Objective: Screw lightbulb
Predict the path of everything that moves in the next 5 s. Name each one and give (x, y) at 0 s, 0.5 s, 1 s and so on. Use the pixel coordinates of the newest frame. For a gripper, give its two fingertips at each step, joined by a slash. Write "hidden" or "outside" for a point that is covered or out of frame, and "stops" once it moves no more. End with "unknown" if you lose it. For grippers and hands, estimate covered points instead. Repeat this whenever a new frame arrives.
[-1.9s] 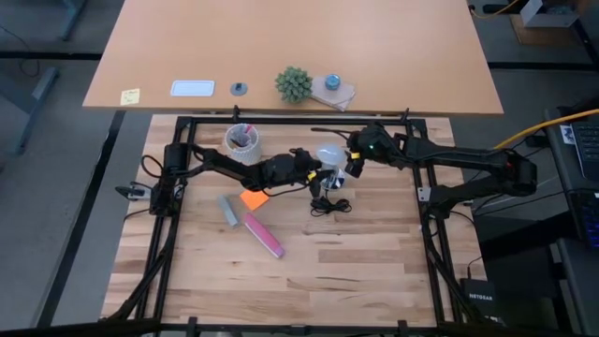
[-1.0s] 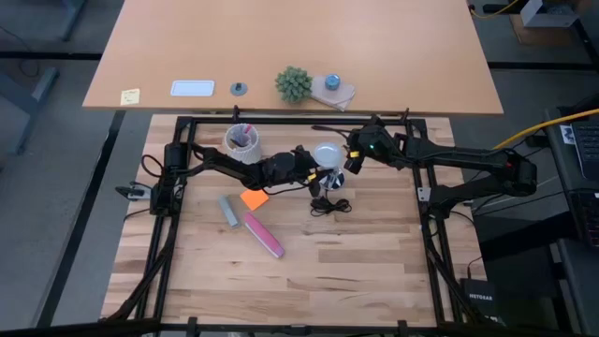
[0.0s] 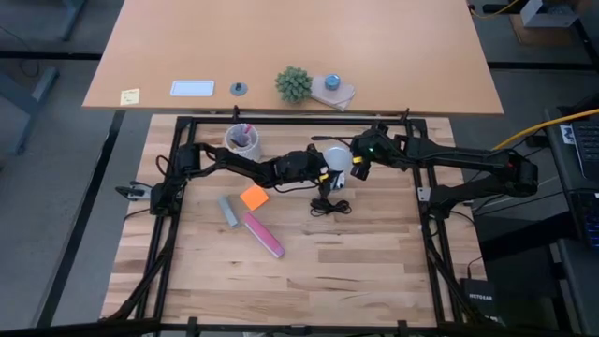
robot's right gripper: (351, 153)/(357, 140) (347, 162)/(352, 148) (351, 152)/(358, 139) (357, 145)/(365, 132) (360, 143)/(362, 138) (361, 140)/(361, 140) (345, 146)/(345, 146) (343, 150)/(343, 150) (342, 152)/(342, 152) (338, 155)/(338, 155) (335, 158)/(335, 158)

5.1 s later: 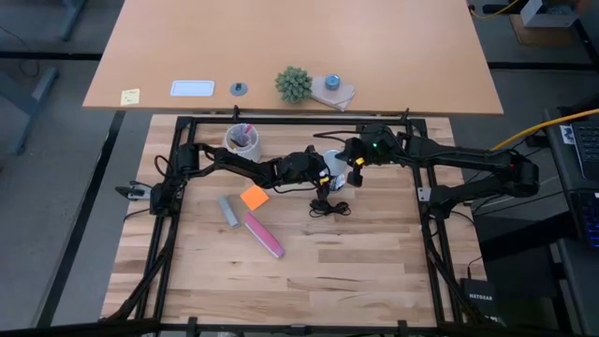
robot's left gripper: (337, 167)/(339, 174) (337, 166)/(340, 174) (337, 166)/(340, 174) (336, 165)/(339, 173) (336, 166)/(338, 174) (333, 164)/(338, 177) (334, 168)/(339, 180) (329, 176)/(334, 189) (324, 179)/(329, 192) (330, 200)/(331, 209) (333, 198)/(333, 198)

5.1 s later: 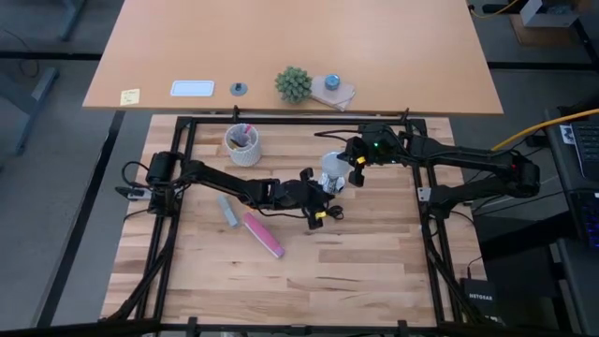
robot's left gripper: (334, 196)/(334, 196) (330, 179)/(331, 179) (328, 172)/(328, 172) (324, 168)/(324, 168) (320, 159)/(320, 159) (322, 169)/(323, 169) (331, 187)/(331, 187) (329, 175)/(329, 175) (322, 163)/(322, 163) (321, 155)/(321, 155) (331, 190)/(331, 190)

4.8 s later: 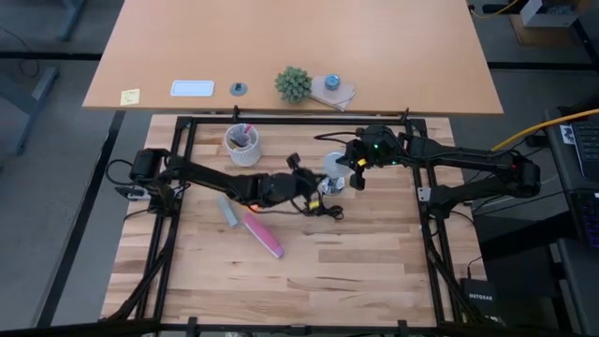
robot's left gripper: (328, 175)/(328, 175) (332, 186)/(332, 186) (331, 173)/(331, 173) (324, 161)/(324, 161) (325, 159)/(325, 159) (331, 186)/(331, 186) (330, 174)/(330, 174) (324, 160)/(324, 160) (328, 157)/(328, 157) (333, 185)/(333, 185) (335, 186)/(335, 186)

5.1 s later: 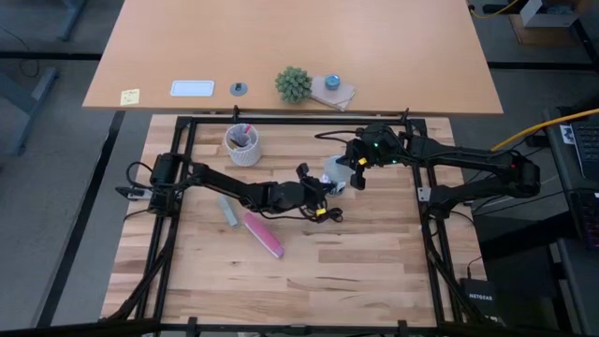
bundled black power cord: (322, 211) (321, 207) (316, 195) (311, 185) stops
robot's left gripper: (336, 185)/(336, 185) (331, 173)/(331, 173) (326, 159)/(326, 159) (326, 157)/(326, 157) (326, 157)/(326, 157) (327, 159)/(327, 159) (332, 161)/(332, 161) (341, 161)/(341, 161) (342, 163)/(342, 163) (342, 163)/(342, 163) (349, 158)/(349, 158)
robot's right gripper: (337, 165)/(337, 165) (337, 164)/(337, 164) (337, 166)/(337, 166) (339, 163)/(339, 163) (345, 160)/(345, 160) stops

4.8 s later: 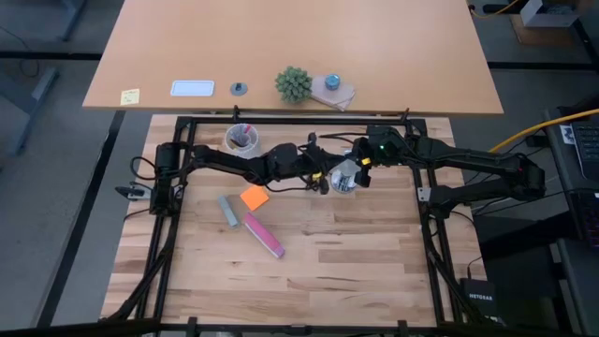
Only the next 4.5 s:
robot's left gripper: (346, 157)/(346, 157) (346, 163)/(346, 163) (344, 164)/(344, 164) (343, 165)/(343, 165) (343, 165)/(343, 165) (343, 165)/(343, 165) (345, 164)/(345, 164) (346, 174)/(346, 174) (343, 173)/(343, 173) (340, 164)/(340, 164)
robot's right gripper: (346, 156)/(346, 156) (346, 156)/(346, 156) (346, 156)/(346, 156) (345, 154)/(345, 154) (360, 146)/(360, 146) (360, 155)/(360, 155) stops

